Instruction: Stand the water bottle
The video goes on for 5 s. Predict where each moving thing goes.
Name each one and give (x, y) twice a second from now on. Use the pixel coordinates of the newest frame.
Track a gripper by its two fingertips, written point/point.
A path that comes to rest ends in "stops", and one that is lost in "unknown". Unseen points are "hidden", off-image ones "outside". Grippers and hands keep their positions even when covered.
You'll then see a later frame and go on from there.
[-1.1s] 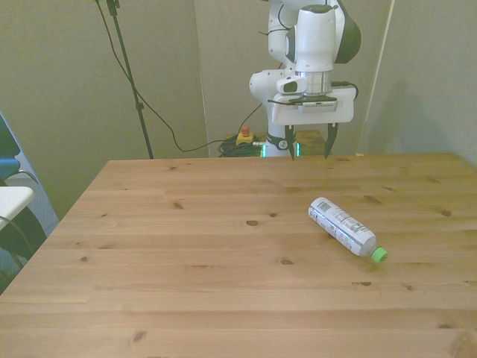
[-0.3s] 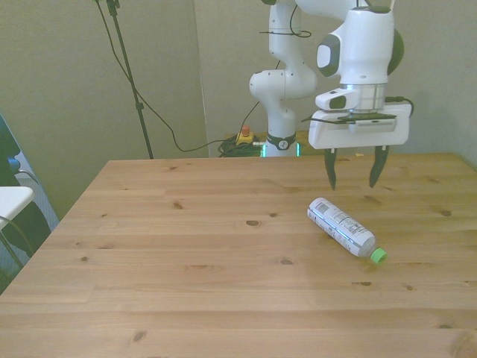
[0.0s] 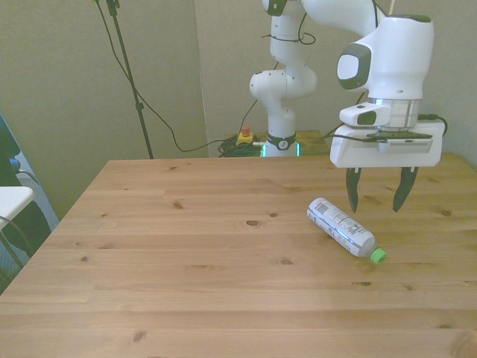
white plastic bottle with green cap: (344, 228) (344, 228) (344, 228) (343, 229) (343, 228) (349, 221) (354, 211) (338, 208) (310, 207) (282, 206) (271, 230)
robot gripper: (355, 213)/(395, 212) (356, 248)/(399, 248) (349, 262)/(390, 263) (348, 263)/(385, 265) (349, 264)/(373, 266) (355, 255)/(374, 257) (355, 223)/(378, 224) (333, 198)/(357, 200) (301, 187)/(324, 190) (268, 175)/(291, 179) (256, 201)/(279, 207)

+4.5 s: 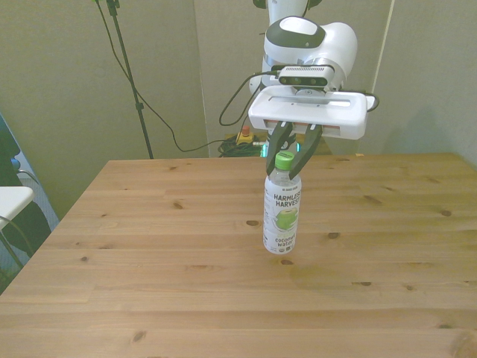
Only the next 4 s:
white plastic bottle with green cap: (282, 206) (271, 230) (261, 254) (250, 278) stops
robot gripper: (268, 175)/(291, 179) (256, 201)/(279, 207) (244, 226)/(266, 235) (232, 252)/(254, 263) (233, 252)/(257, 263) (231, 246)/(271, 262) (256, 218)/(306, 229) (297, 190)/(342, 191) (322, 179)/(362, 177)

